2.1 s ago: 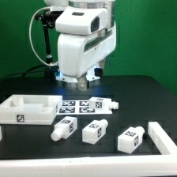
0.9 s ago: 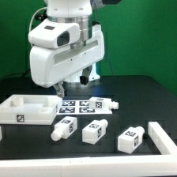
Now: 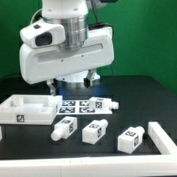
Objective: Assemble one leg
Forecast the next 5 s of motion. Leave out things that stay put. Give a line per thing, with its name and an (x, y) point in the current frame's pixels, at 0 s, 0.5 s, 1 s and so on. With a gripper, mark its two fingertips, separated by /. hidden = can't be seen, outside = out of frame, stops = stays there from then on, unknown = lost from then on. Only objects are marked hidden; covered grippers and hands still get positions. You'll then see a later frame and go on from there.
white table leg with tags: (65, 128) (65, 128) (65, 128) (64, 128) (62, 128) (61, 128) (54, 129) (28, 137) stops
gripper: (58, 94)/(85, 87) (57, 98)/(86, 94) (50, 108)/(79, 103) (46, 117)/(74, 115) (46, 126)/(74, 124) (52, 127)/(67, 126) (43, 126)/(56, 125) (20, 136)/(33, 133) (20, 132)/(42, 130) (66, 118)/(95, 119) (76, 129)/(104, 130)

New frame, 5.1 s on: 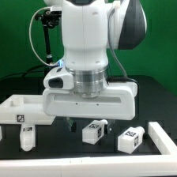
white table leg with tags: (95, 131) (104, 123) (118, 113) (134, 109) (143, 109) (145, 109) (145, 110) (145, 110) (145, 110) hidden hidden
gripper: (75, 132)/(103, 133) (82, 134)/(97, 134) (118, 111)/(129, 113) (123, 111)/(134, 113) (139, 111)/(150, 112) (136, 109)/(153, 111) (114, 98)/(142, 99) (115, 99)/(143, 101) (113, 114)/(145, 114) (113, 121)/(144, 123) (109, 140)/(139, 144)

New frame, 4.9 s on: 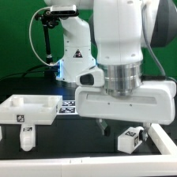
white table leg with tags: (131, 140) (130, 139) (124, 131) (116, 108) (97, 108) (77, 108) (73, 109) (70, 109) (71, 109) stops
gripper: (110, 136)/(139, 139) (113, 142)/(135, 144) (115, 126)/(128, 126) (113, 111)/(125, 111) (88, 110)/(100, 110) (71, 110)/(82, 111) (59, 111)/(69, 111) (66, 113)/(76, 113) (63, 108)/(85, 108) (42, 91)/(66, 89) (41, 91)/(65, 89)

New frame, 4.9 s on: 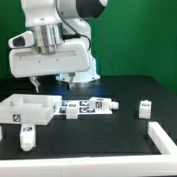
white table leg with tags: (72, 110) (72, 110) (72, 110) (72, 110) (72, 110) (72, 110) (79, 110) (80, 110) hidden hidden (80, 110)
white square tabletop: (26, 109) (26, 109) (26, 109) (26, 109) (26, 109) (28, 109) (40, 98) (54, 97) (58, 101) (85, 113) (101, 126)
gripper: (42, 91)/(66, 89) (16, 89)/(38, 88) (16, 89)/(37, 88) outside/(14, 100) outside/(15, 106) (2, 105)/(8, 105) (13, 93)/(15, 93) (22, 86)/(24, 86) (27, 95)/(29, 94) (52, 110)/(55, 110) (57, 115)/(60, 115)

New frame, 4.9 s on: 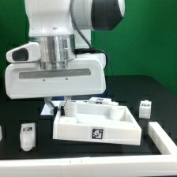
white square tabletop: (97, 124) (116, 135) (124, 140) (125, 142) stops
gripper: (58, 115)/(60, 115) (70, 124)/(72, 124) (81, 138)/(84, 138) (76, 139)/(88, 139) (69, 120)/(98, 119) (70, 118)/(99, 117) (72, 105)/(98, 104) (75, 103)/(100, 102) (69, 102)/(93, 101) (68, 105)/(92, 105) (68, 109)/(91, 109)

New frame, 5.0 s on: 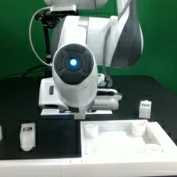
white table leg with tags: (80, 110) (86, 106) (99, 96) (111, 90) (124, 88) (135, 98) (147, 110) (154, 120) (156, 124) (154, 125) (155, 127)
gripper: (68, 109)/(91, 109) (74, 109)/(85, 109) (100, 83)/(111, 83) (100, 89)/(112, 88) (116, 81)/(131, 79) (125, 88)/(140, 86) (140, 98)/(155, 97) (149, 107)/(164, 106) (149, 110)/(164, 109) (145, 111)/(160, 110) (146, 114)/(161, 113)

